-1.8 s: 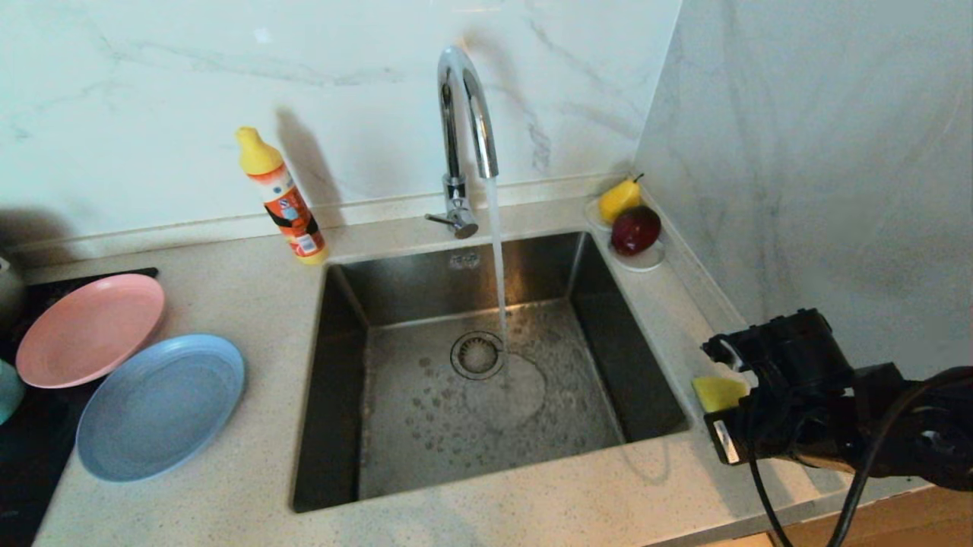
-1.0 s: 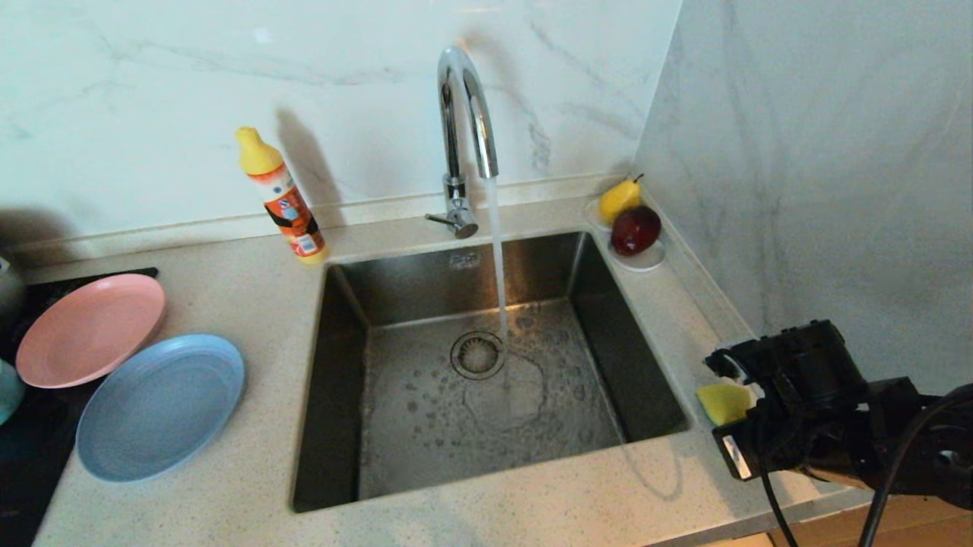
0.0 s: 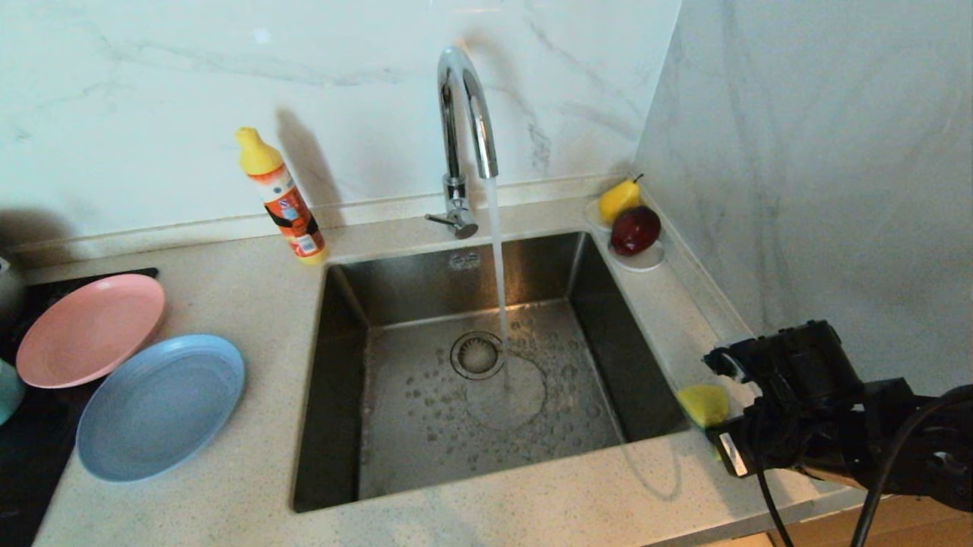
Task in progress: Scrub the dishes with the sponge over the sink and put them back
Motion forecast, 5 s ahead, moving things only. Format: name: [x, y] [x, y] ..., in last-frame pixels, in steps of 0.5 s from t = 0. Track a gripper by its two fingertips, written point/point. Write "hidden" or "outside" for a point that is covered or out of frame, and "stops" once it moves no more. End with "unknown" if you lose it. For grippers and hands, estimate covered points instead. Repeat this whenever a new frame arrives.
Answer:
yellow-green sponge: [710, 416] [704, 415] [707, 413] [711, 410] [718, 407] [732, 405] stops
robot's right gripper: [715, 434]/[748, 424] [702, 433]/[759, 415] [703, 421]/[772, 404] [710, 421]/[784, 404] [721, 417]/[771, 405] [741, 412]/[743, 412] [743, 415]/[744, 414] [745, 414]/[746, 414] [742, 416]/[757, 412] [720, 419]/[775, 405] [715, 411]/[771, 395]

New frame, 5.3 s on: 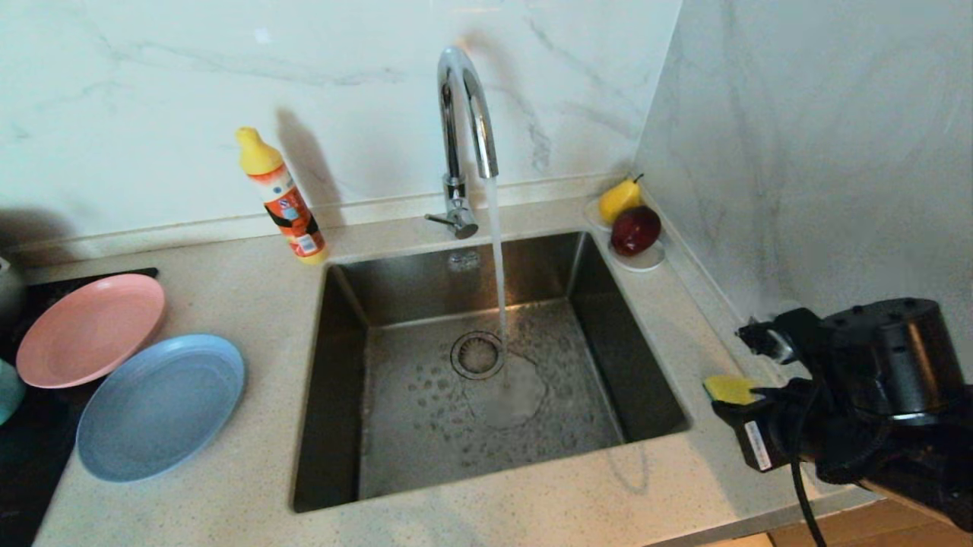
robot's left gripper: outside outside outside outside outside outside outside outside outside [181, 263]/[182, 263] [383, 273]/[383, 273]
robot's right gripper: [724, 403]/[755, 392] [804, 393]/[806, 392] [948, 502]/[949, 501] outside outside stops

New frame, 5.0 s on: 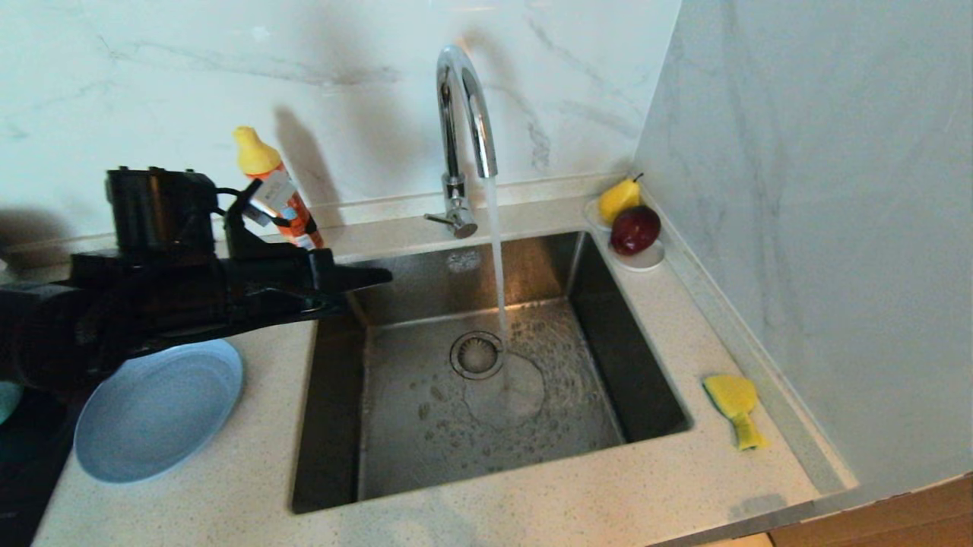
robot's left gripper: [383, 273]/[383, 273] [423, 268]/[424, 268] [427, 234]/[427, 234] [433, 218]/[433, 218] [434, 211]/[434, 211] [434, 207]/[434, 206] [427, 205]/[427, 205] [358, 178]/[358, 178] [27, 235]/[29, 235] outside outside

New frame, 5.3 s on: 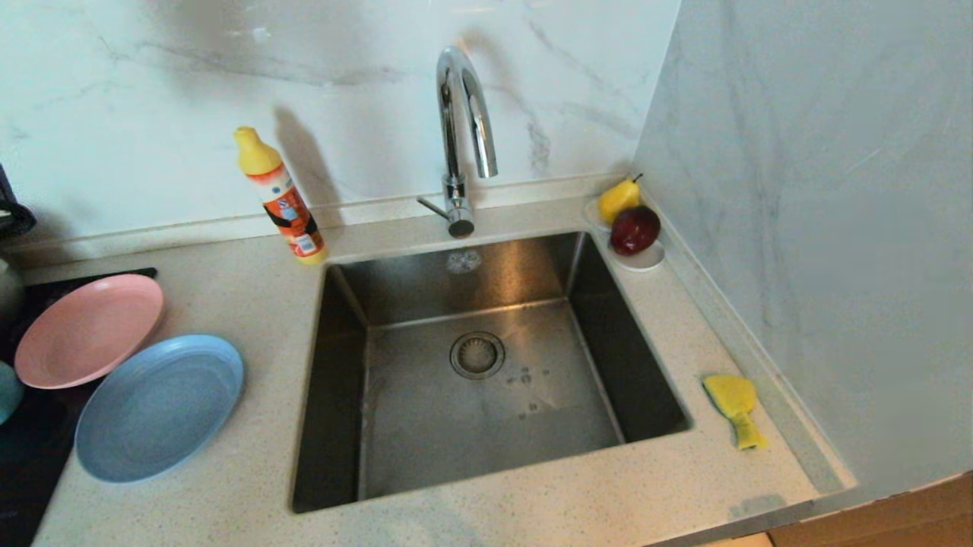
pink plate: [91, 331] [91, 331] [91, 331] [91, 331] [91, 331] [89, 331] [83, 335] [70, 335] stops
robot's left gripper: outside [60, 295]/[68, 292] [79, 341]/[129, 315] [93, 348]/[152, 310] [101, 338]/[160, 296] [108, 328]/[166, 287] [120, 311]/[152, 290] [135, 298]/[136, 298] [130, 290]/[131, 289] [122, 272]/[122, 272] [117, 290]/[132, 282]

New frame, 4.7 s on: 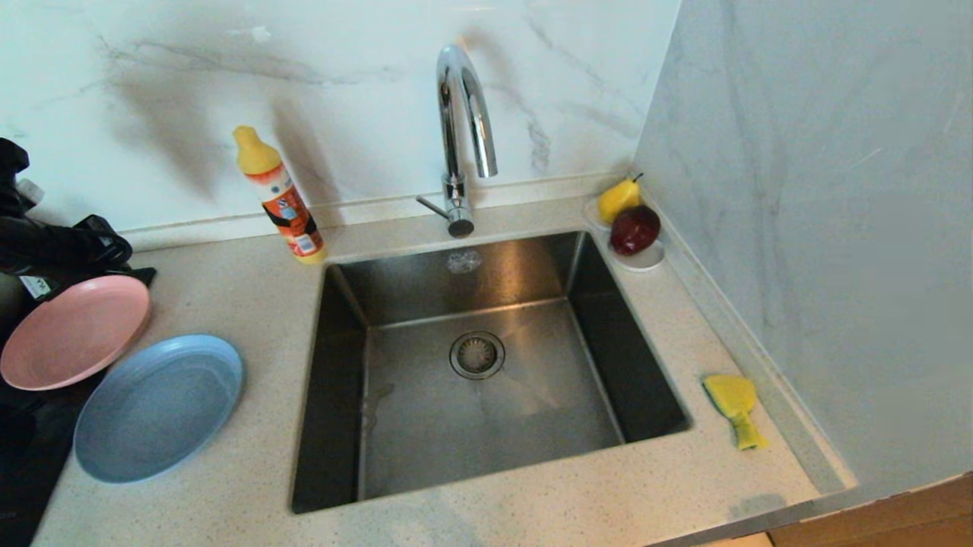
pink plate: [75, 333] [75, 333] [75, 333] [72, 334] [69, 336] [70, 336] [78, 331] [96, 323] [117, 315] [130, 308] [140, 311]
robot's left gripper: [123, 271]/[123, 270] [112, 299]/[141, 282] [114, 325]/[166, 296] [119, 328]/[168, 301] [141, 309]/[143, 308] [138, 304]/[139, 303] [129, 284]/[130, 284] [136, 268]/[137, 268] [140, 260]/[141, 260] [152, 252]/[153, 251] [168, 255]/[169, 254]

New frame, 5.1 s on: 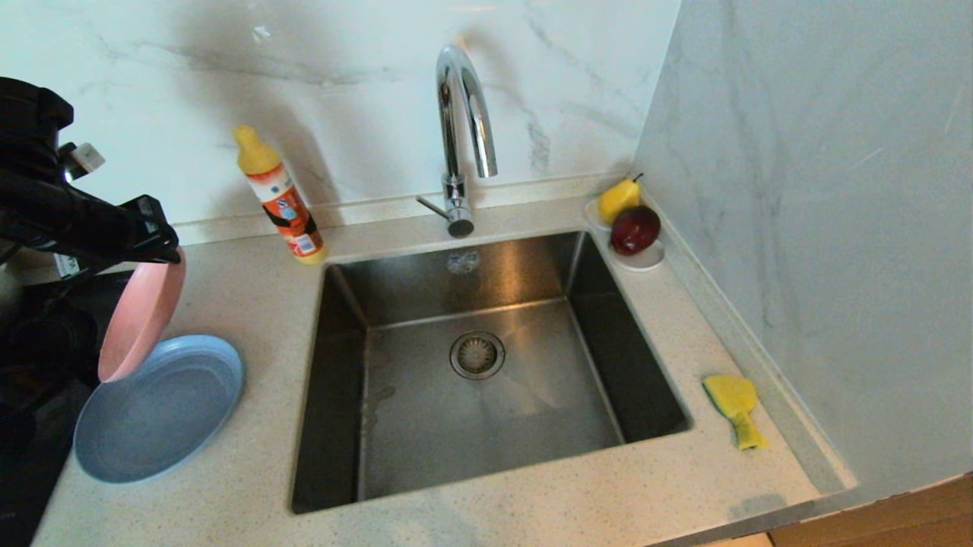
pink plate: [143, 313] [139, 336] [132, 368] [132, 380] [134, 389] [134, 397] [129, 398] stops
blue plate: [160, 409] [160, 409] [160, 409] [154, 408] [148, 407] [141, 406] [133, 406] stops
robot's left gripper: [171, 260]/[172, 259] [183, 287]/[184, 286] [194, 323]/[195, 323] [189, 352]/[191, 352] [210, 354]/[211, 353] [202, 374]/[203, 374] [192, 374]/[193, 374] [190, 386]/[191, 386] [194, 398]/[195, 399] [176, 380]/[208, 382] [117, 335]/[193, 328]

